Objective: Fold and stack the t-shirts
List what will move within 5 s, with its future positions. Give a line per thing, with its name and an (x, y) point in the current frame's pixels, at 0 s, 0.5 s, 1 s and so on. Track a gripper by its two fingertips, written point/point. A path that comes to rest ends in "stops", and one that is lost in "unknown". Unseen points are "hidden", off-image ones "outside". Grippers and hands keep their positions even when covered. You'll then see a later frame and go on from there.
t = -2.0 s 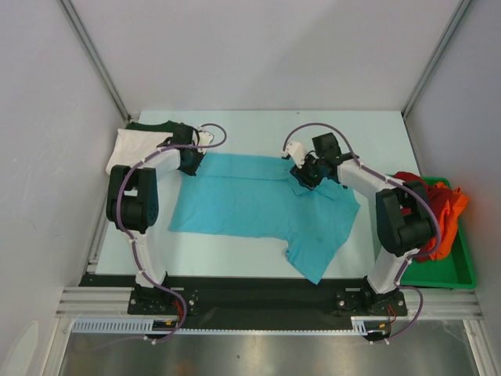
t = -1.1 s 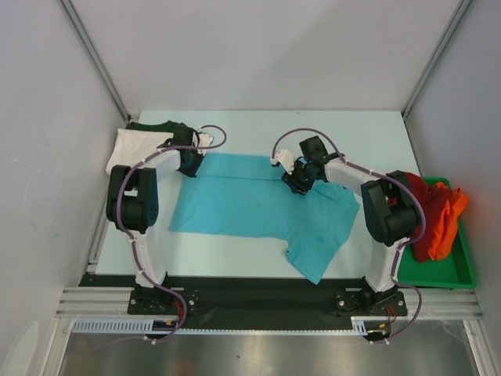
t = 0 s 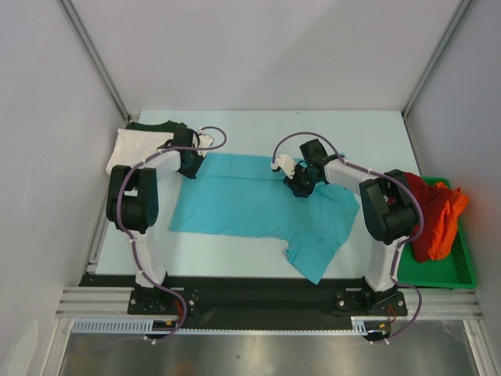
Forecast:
turquoise t-shirt: (272, 204) (272, 204) (272, 204) (272, 204) (273, 203) (273, 201) (274, 192) stops
robot's left gripper: (193, 175)/(194, 176) (193, 175)/(194, 176) (193, 175)/(195, 176) (193, 166)/(195, 168) (192, 166)/(195, 167) (192, 163)/(195, 165) (193, 151)/(195, 153) (186, 142)/(197, 149) (194, 179)/(214, 190) (194, 183)/(212, 192) (187, 185)/(205, 193)
robot's right gripper: (295, 195)/(296, 191) (296, 192)/(296, 192) (284, 201)/(285, 201) (301, 173)/(305, 167) (324, 173)/(329, 169) (327, 159)/(332, 155) (327, 148)/(333, 143) (333, 135)/(343, 127) (323, 224)/(324, 212) (331, 260)/(328, 247) (330, 258)/(328, 250)

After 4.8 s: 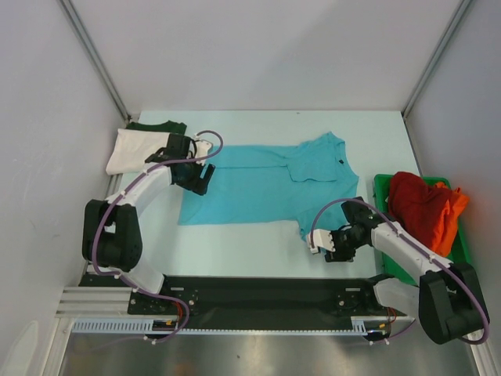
turquoise t-shirt: (275, 189) (275, 189) (275, 189) (275, 188) (275, 186) (272, 178) (275, 170) stops
robot's left gripper: (187, 183)/(206, 191) (179, 204)/(192, 209) (175, 218)/(187, 223) (181, 223)/(186, 225) (182, 222)/(182, 222) (179, 205)/(179, 205) (179, 186)/(179, 186) (181, 177)/(181, 177) (184, 173)/(190, 177) (196, 191)/(200, 194) (197, 191)/(200, 193)
robot's right gripper: (331, 260)/(328, 248) (329, 252)/(329, 252) (328, 250)/(328, 250) (327, 248)/(327, 248) (325, 234)/(325, 234) (331, 183)/(331, 183) (339, 158)/(339, 158) (335, 144)/(335, 144) (328, 144)/(336, 137) (311, 167)/(317, 161) (307, 164)/(314, 156)

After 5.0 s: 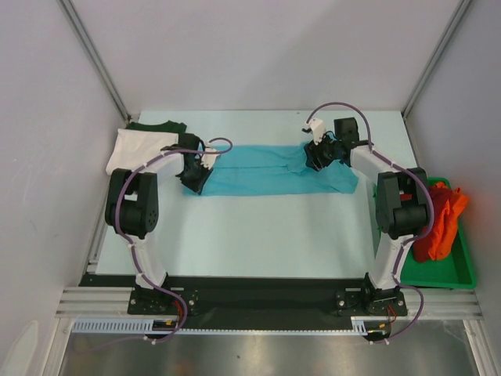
robot's right gripper: (307, 164)/(314, 156) (308, 167)/(314, 161) (306, 150)/(306, 149) (305, 155)/(314, 145) (308, 159)/(315, 152) (308, 160)/(314, 153) (307, 168)/(311, 163) (306, 165)/(306, 165) (294, 152)/(294, 152) (299, 149)/(307, 141) (313, 169)/(322, 162)

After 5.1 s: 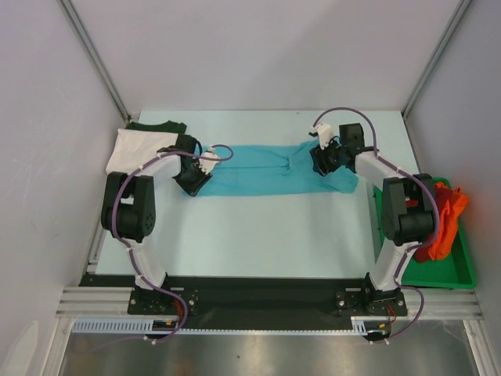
turquoise t-shirt: (273, 168) (273, 169) (274, 169) (274, 176) (273, 178) (272, 177) (270, 176) (267, 180) (265, 185) (268, 187) (269, 188)
robot's left gripper: (189, 189)/(195, 195) (188, 193)/(190, 196) (189, 199)/(189, 199) (190, 218)/(190, 218) (189, 222)/(189, 222) (191, 223)/(191, 223) (201, 233)/(201, 233) (226, 248)/(226, 248) (249, 254)/(249, 254) (262, 256)/(262, 256) (262, 249)/(262, 255)
robot's right gripper: (314, 169)/(323, 161) (319, 172)/(328, 164) (325, 160)/(335, 153) (324, 156)/(335, 149) (320, 149)/(332, 143) (315, 144)/(326, 140) (301, 133)/(312, 130) (290, 126)/(302, 124) (281, 122)/(293, 120) (294, 122)/(306, 121) (313, 119)/(327, 118)

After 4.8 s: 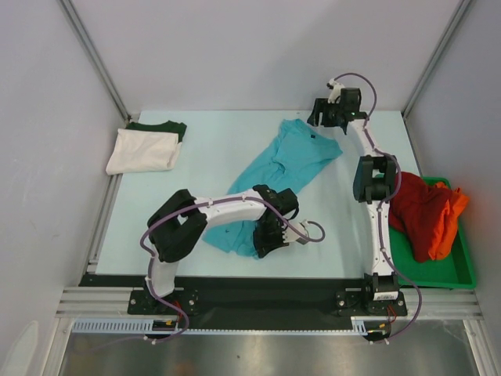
turquoise t-shirt: (269, 188) (269, 189) (269, 189) (269, 189) (269, 189) (272, 188) (275, 183) (278, 180) stops
robot's left gripper: (262, 257)/(262, 257) (256, 226)/(257, 237) (233, 208)/(238, 216) (224, 210)/(230, 215) (217, 217)/(223, 222) (213, 221)/(219, 225) (212, 220)/(218, 225) (220, 225)/(226, 229) (225, 228)/(231, 231) stops
robot's right gripper: (307, 122)/(321, 121) (315, 128)/(328, 128) (327, 149)/(338, 150) (330, 149)/(341, 150) (335, 153)/(341, 153) (335, 139)/(335, 139) (330, 127)/(330, 127) (327, 120)/(328, 120) (339, 126)/(352, 129) (301, 213)/(310, 218) (289, 238)/(298, 243)

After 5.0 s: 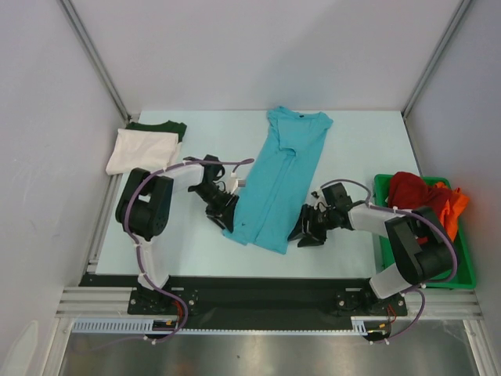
turquoise t-shirt: (279, 179) (279, 179) (280, 179) (281, 177) (286, 163) (287, 157) stops
robot's left gripper: (227, 230)/(232, 232) (223, 233)/(228, 235) (225, 235)/(226, 235) (227, 227)/(227, 227) (239, 193)/(239, 193) (251, 163)/(251, 163) (253, 153)/(253, 153) (262, 147)/(262, 147) (247, 148)/(257, 154) (230, 182)/(240, 183) (241, 185)/(250, 184)
robot's right gripper: (288, 239)/(297, 244) (281, 240)/(291, 245) (281, 245)/(284, 246) (290, 239)/(290, 239) (296, 210)/(296, 210) (305, 184)/(305, 184) (304, 173)/(304, 173) (308, 173)/(308, 173) (308, 161)/(324, 162) (297, 209)/(307, 213) (294, 202)/(304, 207)

